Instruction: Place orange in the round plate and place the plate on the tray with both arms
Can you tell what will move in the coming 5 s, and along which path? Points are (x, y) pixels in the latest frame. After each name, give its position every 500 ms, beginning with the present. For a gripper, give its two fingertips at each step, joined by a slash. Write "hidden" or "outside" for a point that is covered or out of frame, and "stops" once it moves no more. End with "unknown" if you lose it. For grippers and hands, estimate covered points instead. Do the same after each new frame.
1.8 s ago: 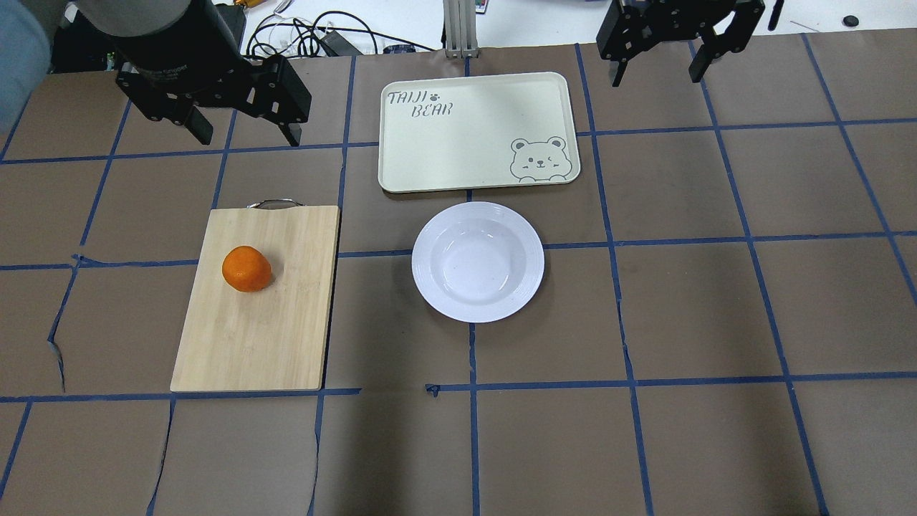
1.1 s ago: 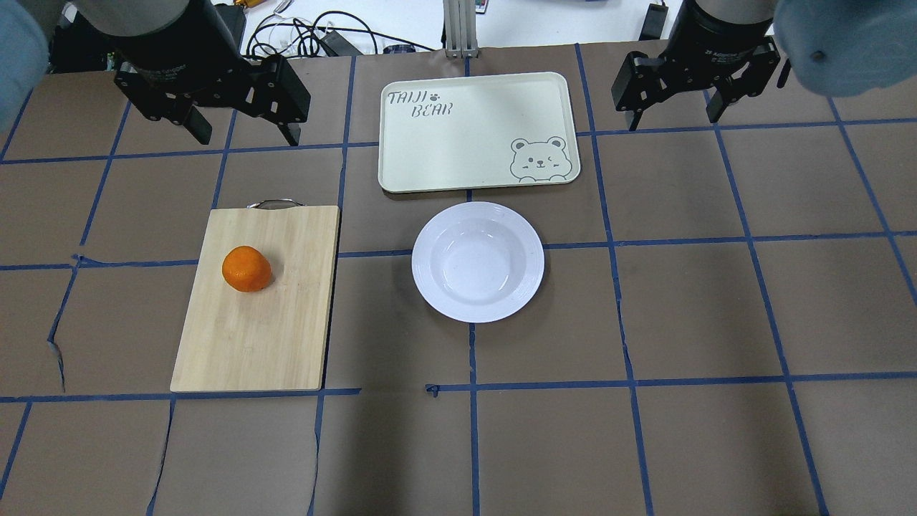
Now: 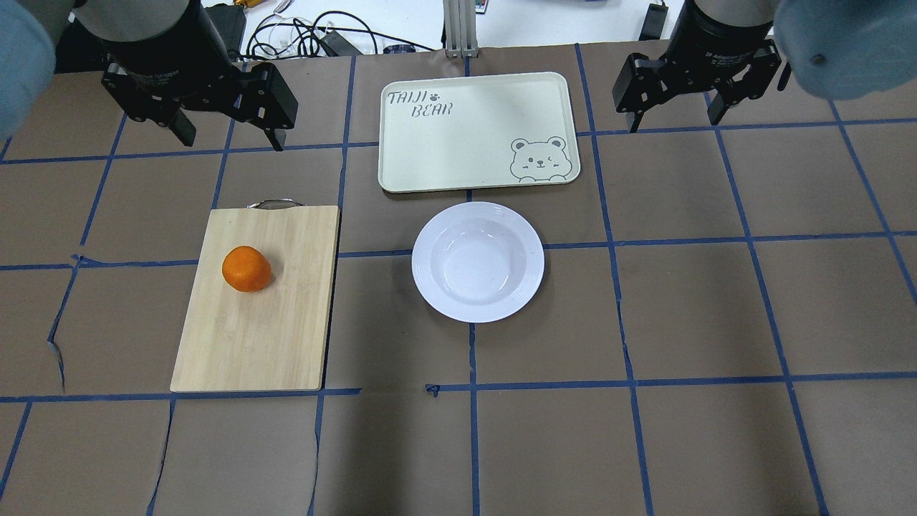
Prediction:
orange: (246, 268) (246, 268) (246, 268) (246, 268) (246, 268) (247, 268) (283, 258) (318, 247) (400, 251) (451, 253) (464, 255)
robot's left gripper: (195, 140)/(278, 143) (194, 186)/(269, 187) (198, 232)/(257, 236) (213, 267)/(266, 272) (220, 264)/(271, 270) (228, 262)/(266, 267) (229, 245)/(269, 247) (285, 245)/(326, 236) (382, 259)/(417, 237) (447, 261)/(471, 231) (449, 266)/(479, 226)

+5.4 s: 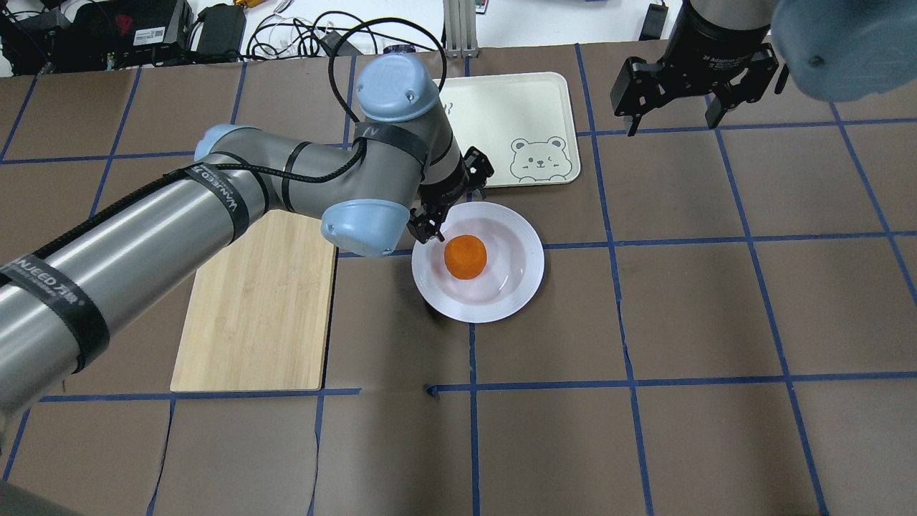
orange: (464, 257) (464, 257) (464, 257) (464, 257) (464, 257) (464, 257) (460, 256) (458, 249) (460, 232) (459, 188) (457, 133)
white round plate: (477, 261) (477, 261) (477, 261) (477, 261) (477, 261) (477, 261) (474, 261) (474, 258) (476, 242) (476, 199) (477, 146)
robot's left gripper: (440, 233)/(477, 194) (389, 180)/(443, 146) (275, 139)/(348, 130) (200, 118)/(274, 138) (201, 119)/(276, 133) (214, 119)/(291, 119) (244, 120)/(317, 114) (230, 126)/(302, 118) (206, 138)/(276, 127) (200, 129)/(271, 119) (193, 134)/(264, 127)
robot's right gripper: (632, 130)/(706, 123) (583, 136)/(648, 142) (534, 170)/(585, 187) (521, 216)/(566, 233) (515, 232)/(557, 249) (506, 239)/(546, 258) (499, 251)/(530, 265) (511, 258)/(519, 261) (514, 244)/(518, 247) (516, 218)/(519, 220) (518, 153)/(521, 155)

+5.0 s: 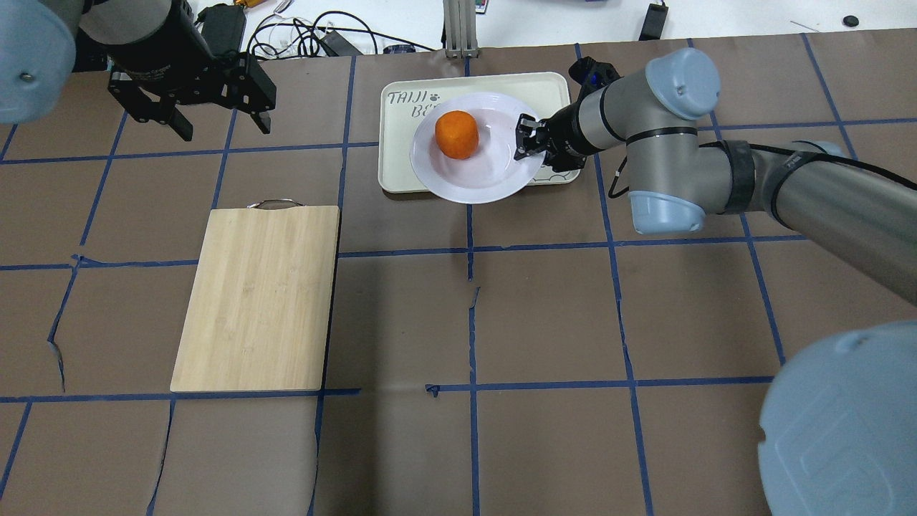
orange: (457, 135) (456, 90) (460, 98) (463, 103) stops
white round plate: (477, 148) (475, 103) (476, 111) (480, 117) stops
robot's left gripper: (193, 134)/(264, 127) (193, 132)/(265, 124) (187, 138)/(261, 130) (188, 154)/(263, 146) (187, 160)/(262, 151) stops
robot's right gripper: (518, 155)/(521, 157) (513, 106)/(516, 107) (512, 115)/(516, 118) (520, 100)/(539, 112) (547, 67)/(587, 91) (567, 50)/(614, 73) (602, 54)/(662, 68) (639, 74)/(712, 76) (644, 92)/(719, 88) stops

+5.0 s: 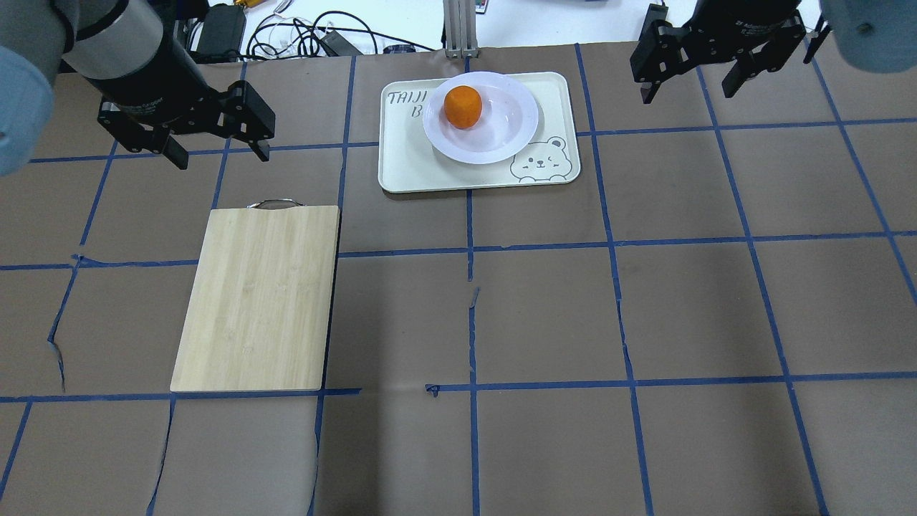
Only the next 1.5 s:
robot's left gripper: (189, 162)/(263, 154) (189, 161)/(263, 153) (186, 153)/(261, 145) (199, 126)/(270, 117)

